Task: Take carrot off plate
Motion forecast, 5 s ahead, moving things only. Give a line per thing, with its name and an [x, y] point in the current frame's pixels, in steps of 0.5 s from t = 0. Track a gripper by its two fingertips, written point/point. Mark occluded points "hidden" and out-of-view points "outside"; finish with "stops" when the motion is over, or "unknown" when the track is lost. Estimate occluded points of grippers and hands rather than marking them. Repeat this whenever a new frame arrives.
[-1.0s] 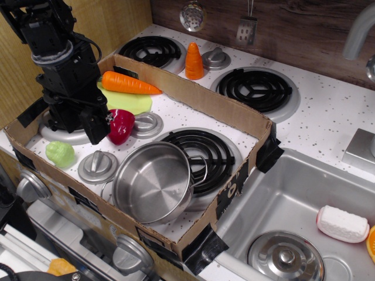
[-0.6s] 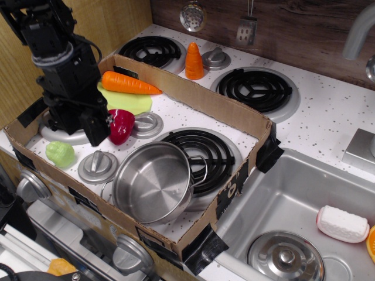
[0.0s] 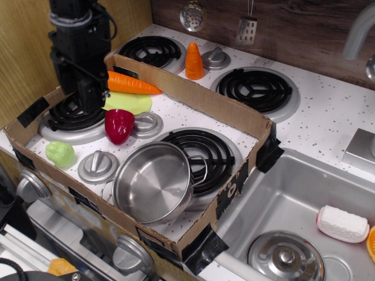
orange toy carrot with green stem: [123, 83] [123, 83] [123, 83] [123, 83] [125, 84] [125, 82] [125, 80] [134, 60] [131, 57] [174, 68] [195, 89]
black robot gripper: [93, 111]/[70, 94] [110, 78]/[99, 60] [118, 70]/[112, 52] [114, 79]/[110, 61] [108, 90]/[107, 71] [108, 92]/[108, 75] [110, 92]/[110, 78] [123, 77]/[119, 66] [129, 73]/[108, 61] [180, 88]/[150, 82] [212, 100]/[186, 107]

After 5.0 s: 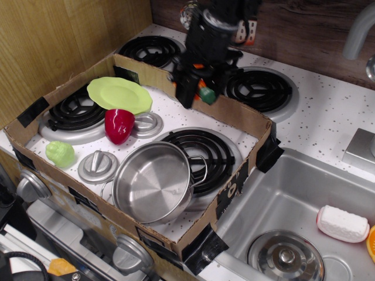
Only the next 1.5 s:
orange toy carrot with green stem: [195, 89] [211, 101] [220, 114] [221, 122]
black robot gripper: [212, 100]/[186, 107] [226, 112]/[210, 124] [236, 126]/[223, 138] [242, 118]/[211, 137]

